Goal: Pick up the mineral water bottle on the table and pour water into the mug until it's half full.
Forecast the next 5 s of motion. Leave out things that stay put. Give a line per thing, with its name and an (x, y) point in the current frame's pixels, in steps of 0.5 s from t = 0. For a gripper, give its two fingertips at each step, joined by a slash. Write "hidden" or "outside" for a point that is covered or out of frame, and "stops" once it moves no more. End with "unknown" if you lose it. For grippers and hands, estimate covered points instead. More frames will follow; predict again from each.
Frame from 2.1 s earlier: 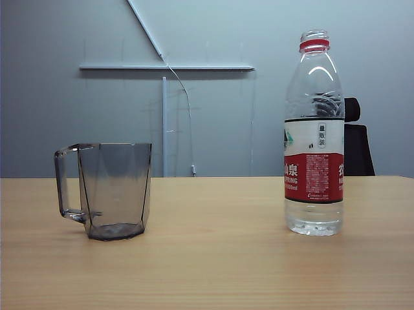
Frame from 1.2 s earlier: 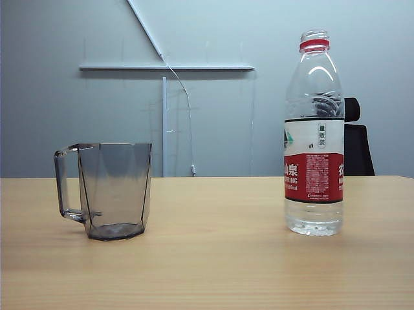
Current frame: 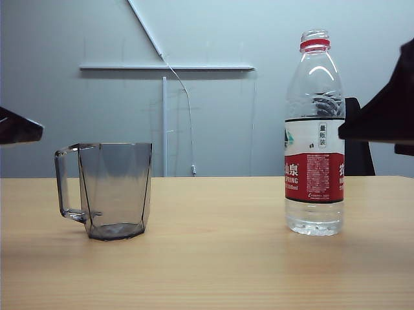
clear water bottle with red label: (314, 136) (314, 136) (314, 136) (311, 136) (309, 130) (299, 98) (226, 93) (200, 102) (206, 113) (213, 118) (219, 116)
robot's left gripper: (47, 141)/(47, 141) (47, 142)/(47, 142) (47, 141)/(47, 141) (47, 141)/(47, 141) (47, 141)/(47, 141) (25, 145)/(25, 145) (13, 128)/(13, 128) outside stops
robot's right gripper: (344, 128)/(401, 144) (306, 135)/(359, 143) (279, 160)/(327, 165) (277, 162)/(314, 166) (282, 163)/(309, 165) (276, 129)/(293, 131) (212, 122)/(225, 117) (203, 131)/(211, 118) (218, 145)/(221, 130) (228, 142)/(228, 126) (233, 138)/(232, 121)

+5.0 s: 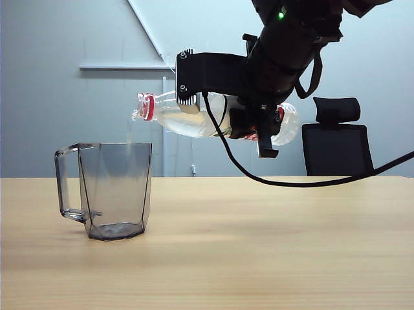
clear water bottle with red label: (219, 116) (220, 116) (219, 114) (220, 113) (222, 113) (222, 112) (221, 115) (232, 84) (269, 105) (300, 132) (306, 136)
robot's right gripper: (234, 137)/(233, 121) (237, 137)/(234, 120) (236, 133)/(233, 116) (236, 132)/(234, 116) (238, 131)/(235, 114) (238, 131)/(235, 114) (236, 141)/(237, 125) (219, 96)/(233, 90) (256, 146)/(273, 147) (273, 156)/(299, 160) (263, 160)/(313, 166)

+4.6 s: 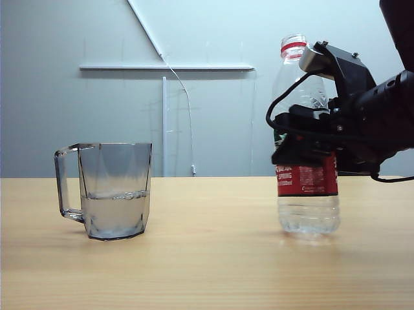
robot's right gripper: (274, 161)/(302, 164) (263, 159)/(315, 166) (288, 130)/(341, 143) (318, 93)/(373, 116) (400, 56)/outside outside outside outside outside outside outside

